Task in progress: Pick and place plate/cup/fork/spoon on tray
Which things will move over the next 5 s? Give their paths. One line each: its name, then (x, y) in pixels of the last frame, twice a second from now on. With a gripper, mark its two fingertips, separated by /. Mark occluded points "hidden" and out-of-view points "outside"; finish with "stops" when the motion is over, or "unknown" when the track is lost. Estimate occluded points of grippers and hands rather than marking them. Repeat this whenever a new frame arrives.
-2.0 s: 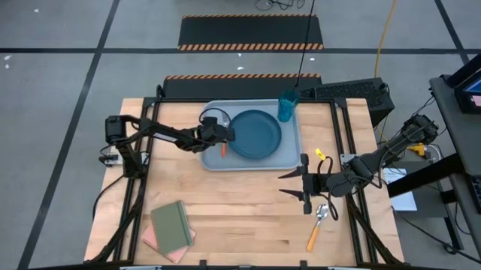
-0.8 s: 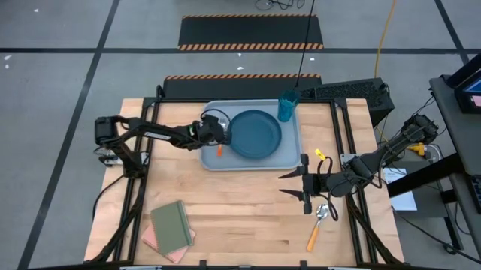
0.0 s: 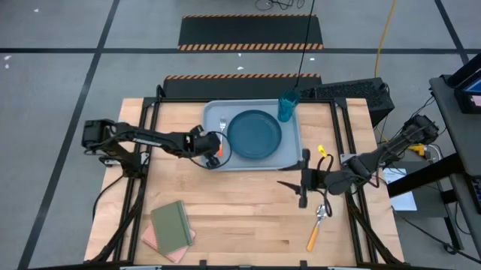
robot's left gripper: (213, 144)/(215, 147) (215, 150)/(216, 154) (217, 150)/(218, 154) (215, 139)/(216, 143) (215, 124)/(217, 128) (220, 123)/(221, 127) (224, 121)/(225, 125) (223, 120)/(224, 124) (232, 130)/(233, 134) (235, 142)/(236, 147) (236, 150)/(237, 155)
robot's right gripper: (278, 181)/(279, 170) (274, 171)/(276, 161) (274, 172)/(276, 162) (274, 172)/(276, 162) (274, 172)/(276, 162) (276, 173)/(278, 163) (276, 173)/(278, 163) (277, 169)/(280, 161) (290, 200)/(294, 196) (310, 229)/(316, 226) (315, 231)/(323, 229)

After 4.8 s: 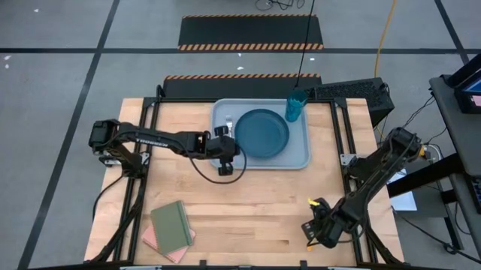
spoon with yellow-orange handle: (317, 227) (317, 227) (317, 227) (317, 227) (311, 215) (301, 201) (293, 192) (284, 188) (268, 190) (251, 191) (249, 193)
robot's left gripper: (236, 148)/(237, 153) (236, 150)/(237, 155) (236, 146)/(237, 151) (236, 146)/(237, 151) (236, 146)/(237, 151) (236, 146)/(237, 151) (236, 149)/(237, 154) (243, 180)/(243, 185) (245, 188)/(248, 203) (248, 195)/(251, 207) (256, 203)/(257, 216)
robot's right gripper: (314, 230)/(321, 227) (317, 222)/(325, 220) (317, 223)/(323, 221) (319, 221)/(322, 220) (313, 212)/(313, 212) (296, 194)/(296, 193) (290, 187)/(290, 187) (282, 180)/(282, 180) (259, 182)/(259, 182) (249, 189)/(249, 189) (247, 192)/(247, 192)

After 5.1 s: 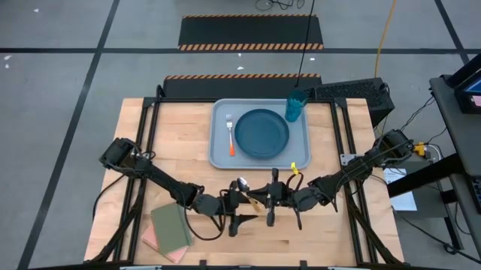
spoon with yellow-orange handle: (249, 194) (248, 196) (246, 186) (245, 182) (246, 184) (259, 173) (268, 159) (268, 153) stops
robot's left gripper: (258, 203)/(258, 216) (259, 207)/(259, 208) (248, 184)/(248, 186) (250, 187)/(250, 189) (253, 190)/(253, 192) (251, 183)/(251, 189) (241, 169)/(244, 176) (248, 164)/(255, 178) (256, 162)/(262, 175) (261, 160)/(266, 170) (264, 165)/(265, 167)
robot's right gripper: (247, 192)/(247, 192) (247, 194)/(247, 194) (248, 193)/(250, 188) (247, 189)/(251, 179) (246, 186)/(247, 184) (251, 177)/(251, 176) (266, 160)/(267, 159) (264, 159)/(265, 158) stops

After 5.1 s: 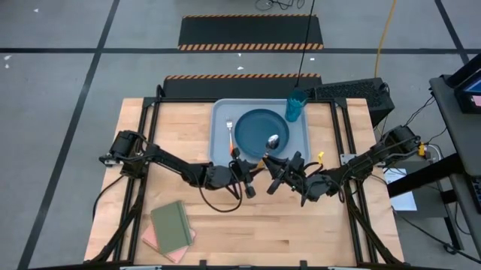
spoon with yellow-orange handle: (267, 151) (262, 153) (257, 155) (255, 154) (254, 149) (255, 147) (247, 162) (247, 173) (248, 178) stops
robot's left gripper: (264, 165)/(265, 167) (262, 168)/(263, 169) (245, 158)/(246, 159) (244, 155)/(245, 156) (242, 150)/(242, 151) (241, 147)/(244, 151) (232, 159)/(235, 168) (233, 177)/(234, 186) (236, 177)/(237, 186) (241, 183)/(240, 192) (241, 185)/(240, 191)
robot's right gripper: (263, 156)/(264, 155) (262, 161)/(263, 159) (260, 164)/(264, 159) (253, 157)/(257, 152) (248, 147)/(251, 143) (249, 145)/(250, 143) (243, 157)/(243, 155) (239, 178)/(239, 175) (240, 183)/(240, 180) stops

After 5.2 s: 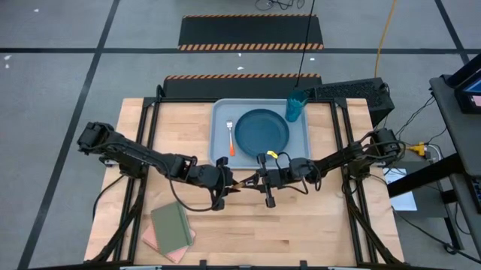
spoon with yellow-orange handle: (247, 180) (247, 179) (244, 173) (234, 155) (222, 134) (219, 132) (218, 134) stops
robot's left gripper: (240, 186)/(240, 190) (239, 185)/(239, 189) (235, 179)/(235, 183) (222, 165)/(223, 168) (216, 147)/(219, 148) (222, 152)/(225, 152) (219, 150)/(222, 150) (219, 150)/(222, 150) (218, 150)/(223, 149) (220, 140)/(225, 142) (236, 162)/(239, 168)
robot's right gripper: (240, 185)/(240, 182) (240, 184)/(239, 179) (241, 182)/(241, 170) (262, 161)/(265, 148) (273, 154)/(277, 140) (279, 150)/(284, 137) (279, 149)/(285, 136) (279, 149)/(284, 136) (279, 149)/(284, 136) (278, 155)/(282, 141) (278, 161)/(281, 147)

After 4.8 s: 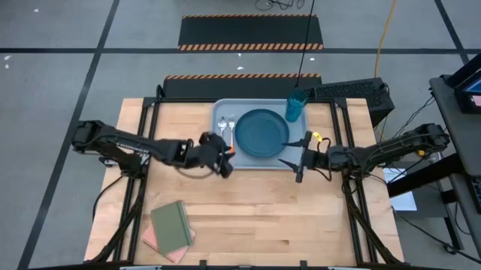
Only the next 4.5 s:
robot's left gripper: (231, 147)/(235, 152) (234, 171)/(236, 178) (223, 173)/(223, 173) (203, 170)/(203, 170) (198, 167)/(198, 167) (197, 166)/(197, 166) stops
robot's right gripper: (278, 158)/(281, 144) (280, 172)/(280, 160) (283, 169)/(283, 169) (283, 173)/(283, 173) (289, 170)/(289, 170) (293, 165)/(293, 165) (298, 160)/(298, 160) stops

